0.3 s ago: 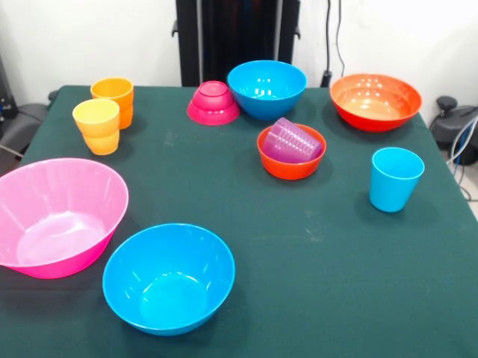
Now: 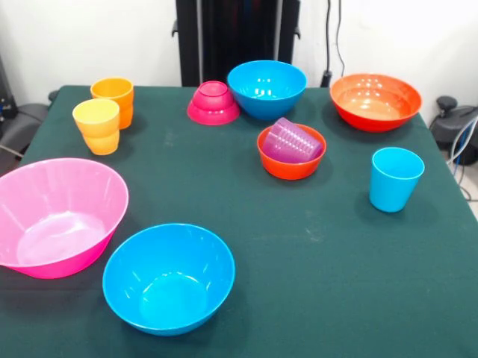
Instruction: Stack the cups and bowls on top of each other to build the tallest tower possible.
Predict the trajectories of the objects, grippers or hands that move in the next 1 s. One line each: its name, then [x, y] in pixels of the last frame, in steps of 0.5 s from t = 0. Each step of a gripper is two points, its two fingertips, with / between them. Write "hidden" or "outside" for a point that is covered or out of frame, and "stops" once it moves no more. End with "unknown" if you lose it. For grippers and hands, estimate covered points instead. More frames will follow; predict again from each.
gripper: outside [304, 28]/[278, 25] [311, 50]/[288, 49]

